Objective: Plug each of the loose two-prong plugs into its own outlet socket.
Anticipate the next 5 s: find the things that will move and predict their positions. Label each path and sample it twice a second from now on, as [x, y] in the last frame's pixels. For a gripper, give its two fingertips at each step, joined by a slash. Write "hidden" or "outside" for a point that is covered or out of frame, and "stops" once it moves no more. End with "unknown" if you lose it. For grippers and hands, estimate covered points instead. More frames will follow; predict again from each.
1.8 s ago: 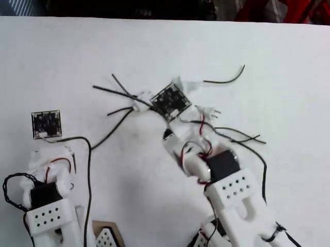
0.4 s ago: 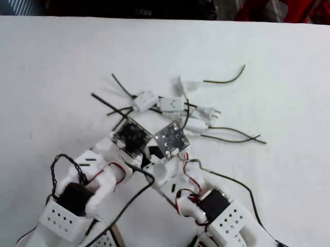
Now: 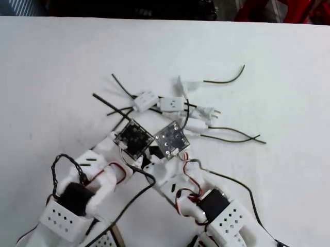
white plug with black cord: [147, 150] [148, 150] [150, 150] [150, 150] [153, 147] [173, 133] [192, 119] [207, 108] [206, 109] stops
left gripper: [129, 127]/[140, 137] [137, 131]/[145, 143] [145, 136]/[150, 144] [143, 135]/[148, 139] [123, 129]/[129, 132] [120, 119]/[129, 123] [117, 109]/[129, 115] [117, 100]/[131, 108] [128, 98]/[142, 107] [139, 97]/[152, 105] [141, 96]/[154, 105]
right gripper: [141, 151]/[150, 147] [142, 151]/[151, 147] [143, 150]/[153, 146] [143, 150]/[153, 146] [147, 147]/[157, 144] [166, 132]/[176, 130] [185, 116]/[195, 117] [200, 104]/[210, 107] [199, 104]/[209, 108] stops

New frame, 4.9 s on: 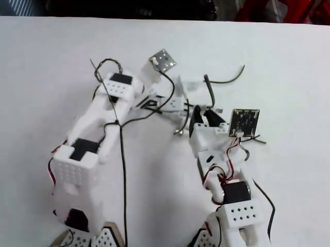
white plug with black cord: [204, 110] [204, 110] [204, 110] [204, 110] [204, 110] [204, 110] [204, 110] [204, 110] [202, 111] [190, 117] [176, 125]
white socket with black cord: [145, 101] [146, 101] [146, 101] [146, 100] [144, 99] [137, 112] [136, 128] [135, 135] [135, 135] [138, 139] [142, 144]
white socket with black cord: [171, 104] [172, 105] [172, 105] [172, 105] [172, 98] stops
left gripper: [141, 96]/[154, 104] [142, 96]/[153, 107] [141, 97]/[151, 110] [143, 95]/[154, 107] [140, 94]/[149, 103] [131, 107]/[143, 117] [128, 123]/[139, 137] [115, 129]/[127, 139] [104, 119]/[119, 122] [99, 123]/[114, 125] [95, 132]/[110, 134]
right gripper: [197, 105]/[207, 110] [197, 105]/[207, 110] [197, 105]/[207, 110] [197, 105]/[207, 110] [197, 105]/[207, 110] [197, 105]/[207, 110] [197, 105]/[207, 110] [197, 105]/[207, 110] [195, 107]/[205, 111] [183, 114]/[193, 116] [169, 121]/[179, 121]

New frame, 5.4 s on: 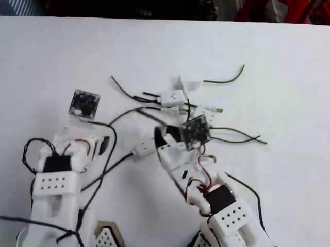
white plug with black cord: [164, 131] [151, 136] [153, 134] [155, 133] [157, 135] [158, 137] [159, 139] [158, 139] [159, 138] stops
left gripper: [92, 138]/[107, 140] [86, 140]/[101, 141] stops
right gripper: [157, 128]/[168, 126] [146, 136]/[155, 133] [148, 134]/[157, 132] [150, 133]/[159, 131] [152, 136]/[160, 133] [153, 139]/[161, 135] [154, 141]/[162, 136] [153, 139]/[161, 135] [152, 137]/[161, 134] stops

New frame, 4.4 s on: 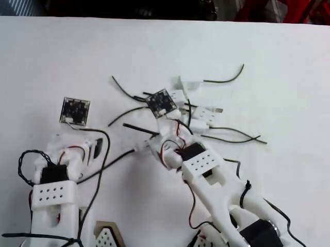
white plug with black cord: [158, 138] [157, 136] [157, 133] [157, 132] [157, 134] [157, 136] [156, 135] [157, 137] [159, 137] stops

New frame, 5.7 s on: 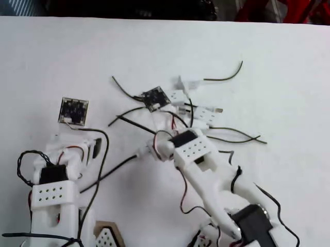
white plug with black cord: [158, 140] [155, 138] [179, 107] [174, 66] [165, 63] [162, 62] stops
white socket with black cord: [149, 150] [148, 149] [166, 113] [163, 66] [161, 72] [160, 75] stops
right gripper: [153, 142]/[161, 137] [151, 140]/[160, 136] [175, 109]/[183, 105] [171, 67]/[181, 63] [171, 86]/[184, 79] [181, 102]/[195, 96] [198, 120]/[212, 114] [210, 131]/[224, 126] [214, 132]/[227, 129] [218, 135]/[228, 132] [222, 139]/[228, 134]

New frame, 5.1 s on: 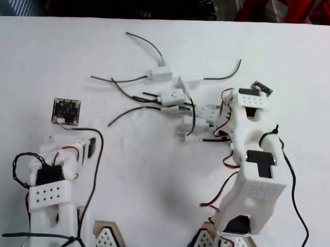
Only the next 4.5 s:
white plug with black cord: [191, 138] [199, 150] [228, 141] [242, 144] [246, 146] [249, 144] stops
right gripper: [223, 140]/[228, 135] [229, 131]/[235, 127] [241, 119]/[247, 116] [243, 119]/[249, 116] [241, 128]/[249, 124] [241, 139]/[250, 131] [240, 142]/[249, 133] [239, 142]/[249, 133] [242, 140]/[249, 132] [242, 141]/[249, 134]

